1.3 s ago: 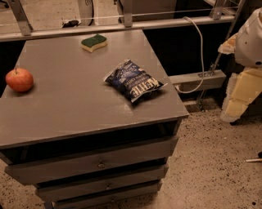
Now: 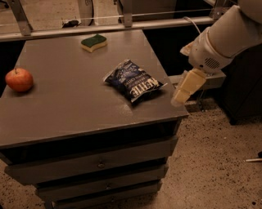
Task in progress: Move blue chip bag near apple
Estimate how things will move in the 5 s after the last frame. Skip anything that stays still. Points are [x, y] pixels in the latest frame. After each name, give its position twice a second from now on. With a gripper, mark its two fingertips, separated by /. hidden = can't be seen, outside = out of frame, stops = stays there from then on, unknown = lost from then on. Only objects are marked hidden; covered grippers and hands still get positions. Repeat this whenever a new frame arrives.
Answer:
blue chip bag: [133, 81] [133, 81] [133, 81] [132, 80] [129, 78] [128, 69] [128, 66] [106, 57] [86, 52] [73, 53] [65, 56]
robot gripper: [176, 104]/[181, 51] [160, 102]/[169, 56] [147, 102]/[158, 60] [141, 97]/[150, 69] [139, 88]/[142, 80] [137, 71]/[139, 65] [137, 65]/[138, 60] [115, 56]/[116, 51] [93, 51]/[95, 46] [79, 51]/[81, 46] [71, 53]/[72, 48]

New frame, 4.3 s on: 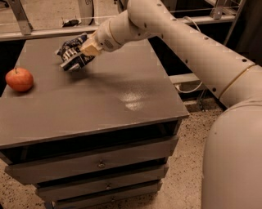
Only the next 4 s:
blue chip bag: [76, 53] [68, 55] [62, 59] [58, 63] [55, 67] [53, 71] [52, 75] stops
robot gripper: [82, 50]/[84, 45] [74, 52]/[75, 47] [68, 56]/[69, 51] [63, 60]/[65, 55] [59, 65]/[61, 58] [54, 70]/[59, 60] [50, 75]/[56, 62] [67, 80]/[84, 47] [102, 74]/[119, 36]

